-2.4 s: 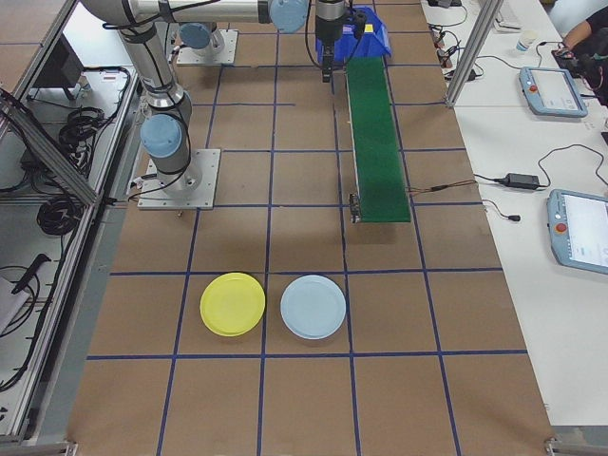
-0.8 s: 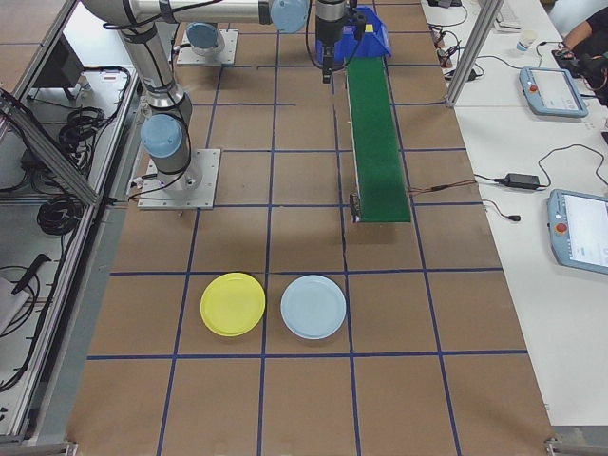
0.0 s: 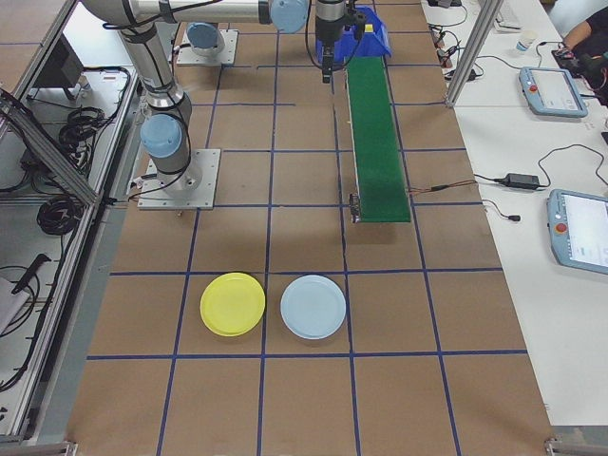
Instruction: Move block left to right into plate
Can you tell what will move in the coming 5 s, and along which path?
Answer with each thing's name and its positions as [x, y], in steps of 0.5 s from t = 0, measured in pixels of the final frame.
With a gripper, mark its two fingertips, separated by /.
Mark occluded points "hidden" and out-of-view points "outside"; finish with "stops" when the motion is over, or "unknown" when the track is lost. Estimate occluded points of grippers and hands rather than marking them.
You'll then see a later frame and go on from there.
robot's left gripper: [349, 26]/[349, 37] [345, 34]/[345, 43] [342, 43]/[342, 46] [347, 28]/[347, 31] [353, 10]/[354, 14] [361, 32]/[363, 36] [362, 52]/[367, 61] [359, 51]/[364, 63] [363, 31]/[367, 42] [368, 14]/[371, 26] [369, 20]/[371, 32]

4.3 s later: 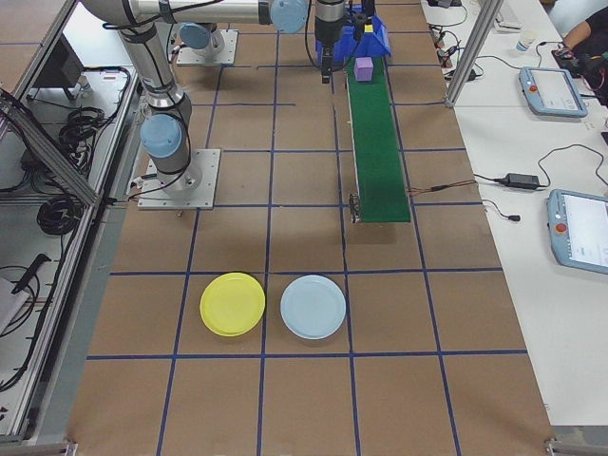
purple block: [364, 69] [365, 74] [365, 79] [366, 85] [366, 90] [367, 96] [369, 102] [369, 108] [370, 114] [371, 119] [372, 127]
yellow block: [366, 31] hidden hidden hidden [361, 6] [362, 17] [363, 35] [365, 49] [366, 59] hidden hidden
robot's left gripper: [367, 19]/[370, 30] [369, 16]/[371, 28] [370, 32]/[371, 42] [371, 40]/[371, 43] [369, 23]/[370, 25] [368, 17]/[369, 20] [368, 42]/[369, 44] [368, 56]/[371, 64] [369, 53]/[373, 63] [357, 22]/[360, 33] outside/[334, 3]
robot's right gripper: [324, 66]/[322, 85] [324, 66]/[322, 85] [324, 66]/[322, 85] [324, 66]/[322, 85] [324, 66]/[322, 85] [324, 65]/[322, 84] [323, 71]/[322, 90] [325, 86]/[323, 105] [337, 97]/[336, 116] [359, 102]/[358, 121] [374, 116]/[373, 138]

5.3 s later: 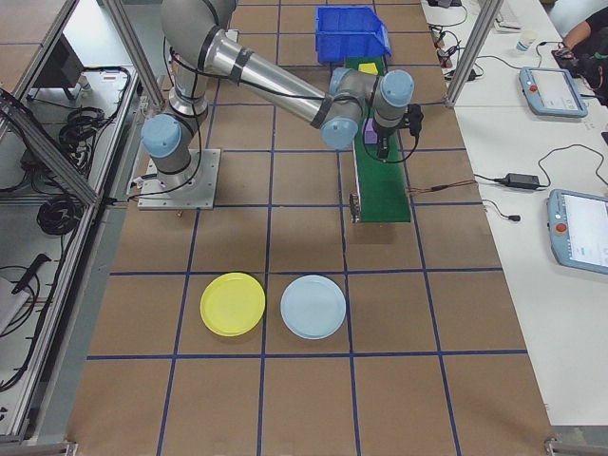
purple block: [373, 131] [374, 138] [375, 145] [376, 150] [377, 156] [378, 161] [380, 168] [368, 201] [348, 251] [329, 296] [324, 299]
yellow block: [368, 74] [368, 80] [369, 86] [370, 92] [371, 97] [372, 102] [373, 109] [374, 115] [375, 122] [375, 128] [376, 135]
robot's right gripper: [377, 130]/[377, 155] [375, 137]/[376, 164] [373, 139]/[373, 165] [371, 139]/[372, 165] [374, 140]/[374, 166] [376, 144]/[376, 169] [372, 161]/[372, 175] [370, 183]/[370, 191] [363, 233]/[364, 244] [316, 291]/[315, 308] [301, 292]/[298, 326]

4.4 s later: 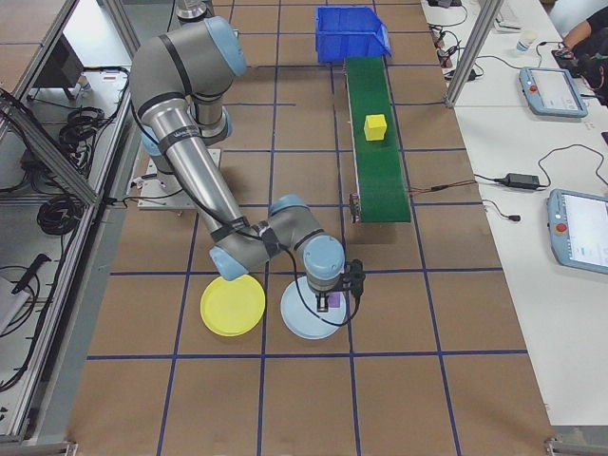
purple block: [330, 295] [324, 299] [318, 302] [313, 305] stops
yellow block: [375, 127] [376, 134] [377, 141] [378, 148] [379, 156] [380, 164] [381, 170] [382, 175] [358, 197] [308, 237] [259, 277]
robot's right gripper: [320, 288]/[320, 303] [301, 292]/[298, 326] [305, 289]/[301, 323] [336, 240]/[334, 271] [366, 183]/[366, 211] [376, 156]/[379, 182] [380, 157]/[383, 182] [381, 169]/[383, 186] [379, 184]/[381, 195] [344, 211]/[347, 224] [263, 267]/[264, 285]

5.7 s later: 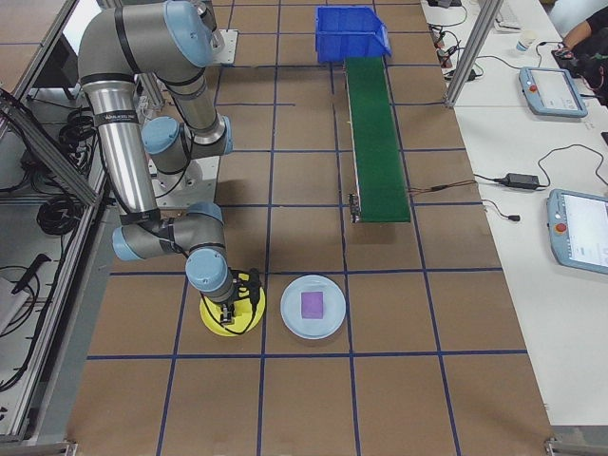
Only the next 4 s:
robot's right gripper: [222, 293]/[221, 326] [223, 294]/[219, 328] [256, 264]/[255, 297] [304, 190]/[303, 218] [315, 131]/[315, 155] [320, 112]/[322, 136] [326, 66]/[330, 89] [321, 40]/[322, 58] [316, 41]/[316, 59]

